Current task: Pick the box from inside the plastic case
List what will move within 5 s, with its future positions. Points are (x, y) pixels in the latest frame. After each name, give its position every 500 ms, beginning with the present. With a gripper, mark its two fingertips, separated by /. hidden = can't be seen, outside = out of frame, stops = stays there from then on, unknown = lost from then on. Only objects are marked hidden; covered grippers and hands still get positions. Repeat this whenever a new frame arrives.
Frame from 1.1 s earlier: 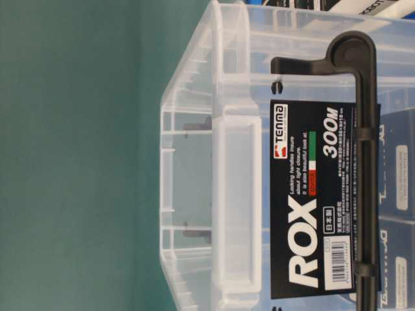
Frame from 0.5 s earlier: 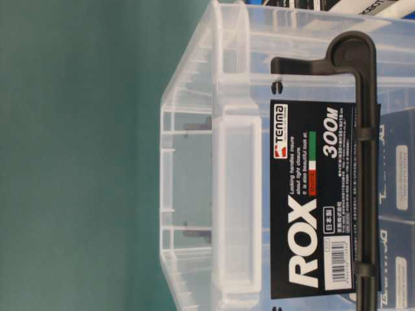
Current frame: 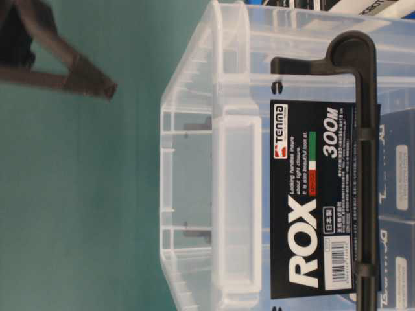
small dark box with white label: hidden hidden hidden hidden hidden hidden hidden hidden hidden (202, 211) (64, 164)
black robot gripper: (111, 95)/(115, 87) (175, 149)/(175, 144) (242, 193)/(234, 187) (287, 227)/(271, 215) (317, 252)/(296, 235) (343, 257)/(318, 240) (355, 252)/(330, 236) (368, 253)/(346, 240) (343, 254)/(326, 242) (202, 219)/(189, 209) (64, 171)/(54, 162)

